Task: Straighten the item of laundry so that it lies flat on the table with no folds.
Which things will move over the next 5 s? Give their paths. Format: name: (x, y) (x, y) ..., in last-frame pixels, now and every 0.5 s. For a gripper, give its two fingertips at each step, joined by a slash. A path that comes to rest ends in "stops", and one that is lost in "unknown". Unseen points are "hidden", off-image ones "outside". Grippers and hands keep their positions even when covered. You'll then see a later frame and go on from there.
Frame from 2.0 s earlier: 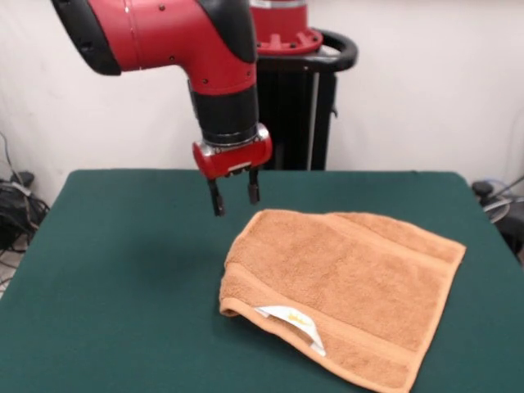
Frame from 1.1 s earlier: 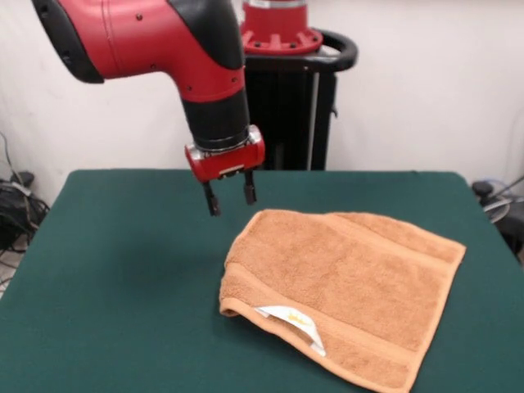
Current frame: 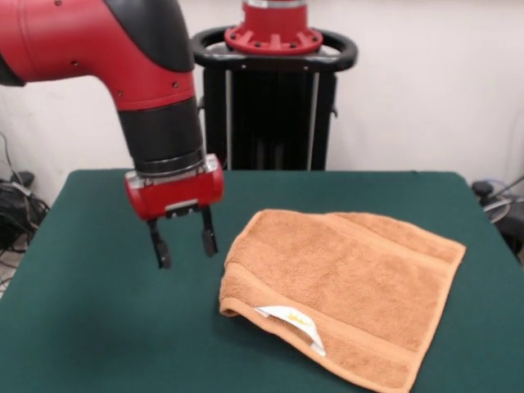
gripper: (211, 252)/(180, 261) (187, 306)/(153, 315) (203, 351)/(169, 362) (228, 368)/(196, 379) (236, 374)/(205, 384) (237, 374)/(206, 385) (238, 363)/(207, 374) (240, 336)/(211, 346) (242, 332)/(213, 342) (242, 332)/(213, 341) (240, 329)/(211, 338)

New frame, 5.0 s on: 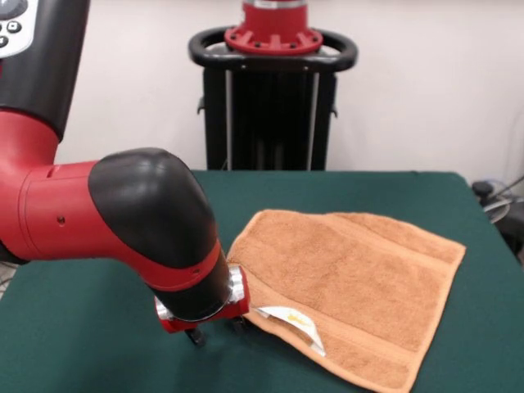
orange towel: (343, 293) (345, 289) (343, 285) (338, 283) (332, 282) stops
gripper: (240, 329)/(211, 338) (225, 304)/(197, 312) (208, 282)/(181, 288) (200, 276)/(173, 281) (164, 221)/(138, 223) (125, 185)/(97, 184) (115, 187)/(87, 187) (113, 178)/(84, 180) (142, 204)/(113, 210) (148, 237)/(119, 246) (180, 244)/(152, 259)

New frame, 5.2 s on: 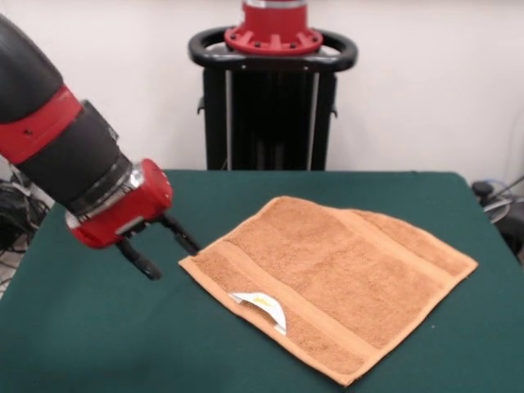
gripper: (198, 253)/(171, 271) (230, 291)/(204, 310) (262, 305)/(238, 325) (274, 313)/(250, 333) (303, 326)/(279, 345) (330, 331)/(306, 351) (335, 336)/(311, 356) (335, 337)/(311, 357) (335, 337)/(311, 357) (335, 337)/(310, 357) (327, 343)/(313, 354)

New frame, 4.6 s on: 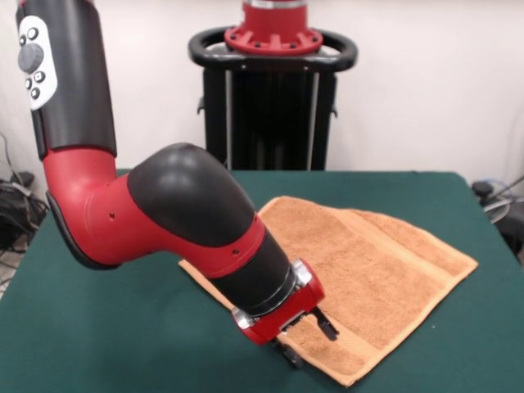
orange towel: (329, 282) (330, 282) (330, 282) (330, 280) (324, 286) (307, 301) (292, 315) (271, 324) (254, 330) (240, 334) (230, 337)
gripper: (335, 337)/(310, 357) (317, 349)/(317, 349) (317, 350)/(317, 350) (313, 349)/(313, 349) (259, 339)/(259, 339) (227, 348)/(227, 348) (211, 347)/(211, 347) (176, 343)/(176, 343) (146, 339)/(146, 339) (132, 340)/(132, 340) (114, 350)/(114, 350)

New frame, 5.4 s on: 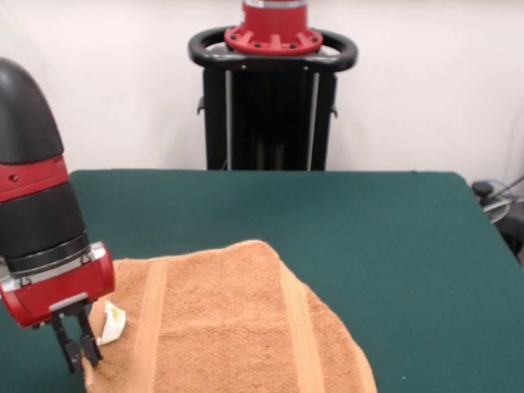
orange towel: (223, 338) (191, 342) (157, 346) (128, 349) (115, 351) stops
gripper: (90, 366)/(90, 366) (54, 365)/(54, 365) (19, 365)/(19, 365) outside outside outside outside outside (6, 300)/outside (70, 288)/(33, 310) (127, 293)/(92, 313)

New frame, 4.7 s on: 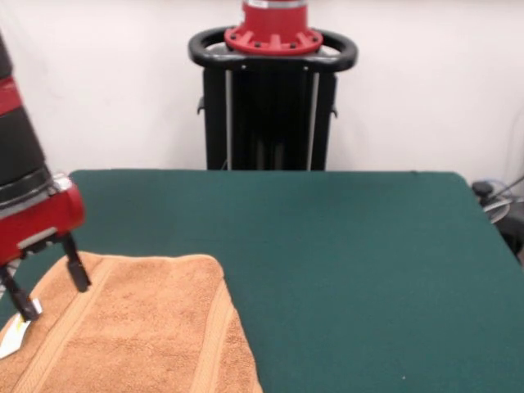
gripper: (88, 288)/(52, 310) (134, 294)/(99, 314) (165, 299)/(133, 317) (180, 304)/(146, 316) (174, 306)/(138, 310) (180, 288)/(147, 282) (164, 277)/(133, 265) (162, 275)/(134, 262) (152, 262)/(129, 248) (179, 244)/(156, 232) (209, 251)/(186, 241)

